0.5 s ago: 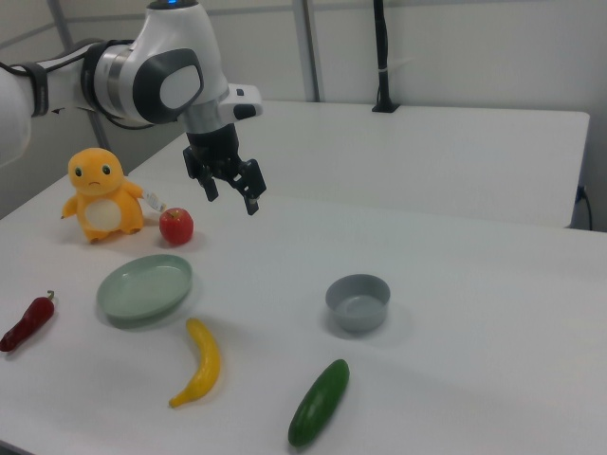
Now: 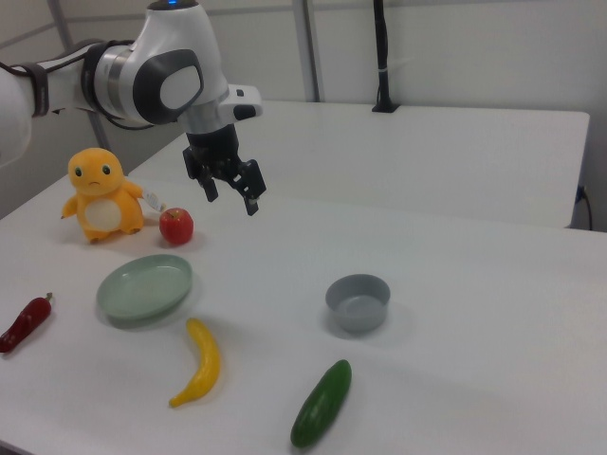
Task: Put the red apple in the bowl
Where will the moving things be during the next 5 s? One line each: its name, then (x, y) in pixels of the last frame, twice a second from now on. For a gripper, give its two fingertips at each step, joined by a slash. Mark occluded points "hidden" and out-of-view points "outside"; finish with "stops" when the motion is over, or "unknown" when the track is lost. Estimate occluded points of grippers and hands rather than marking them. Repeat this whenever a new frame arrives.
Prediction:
red apple: (176, 227) (176, 227) (176, 227) (176, 227) (176, 227) (176, 227) (176, 227) (184, 221) (196, 211) (233, 219) (286, 239)
robot gripper: (212, 199)/(252, 212) (196, 195)/(235, 207) (179, 191)/(217, 202) (159, 195)/(196, 205) (139, 202)/(174, 212) (143, 208)/(177, 217) (154, 214)/(185, 221) (166, 212)/(195, 218) (179, 205)/(205, 211) (216, 213)/(242, 221) (269, 229)/(296, 241)

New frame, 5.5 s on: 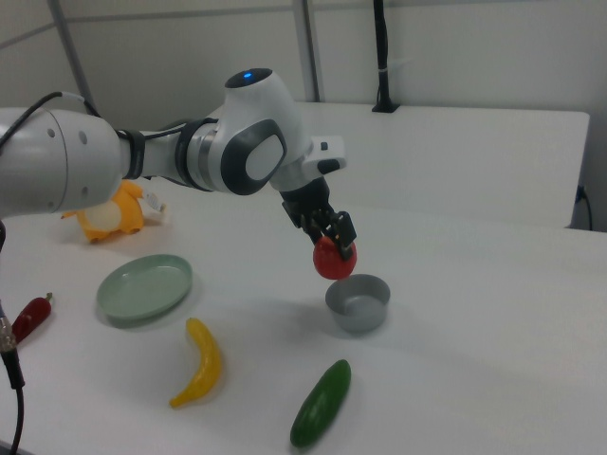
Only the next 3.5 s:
red apple: (335, 257) (341, 271) (348, 285) (354, 298) stops
robot gripper: (318, 244)/(346, 259) (323, 252)/(354, 268) (328, 261)/(362, 277) (325, 264)/(361, 280) (271, 231)/(307, 245) (222, 202)/(258, 214) (209, 195)/(245, 208) (196, 188)/(232, 203)

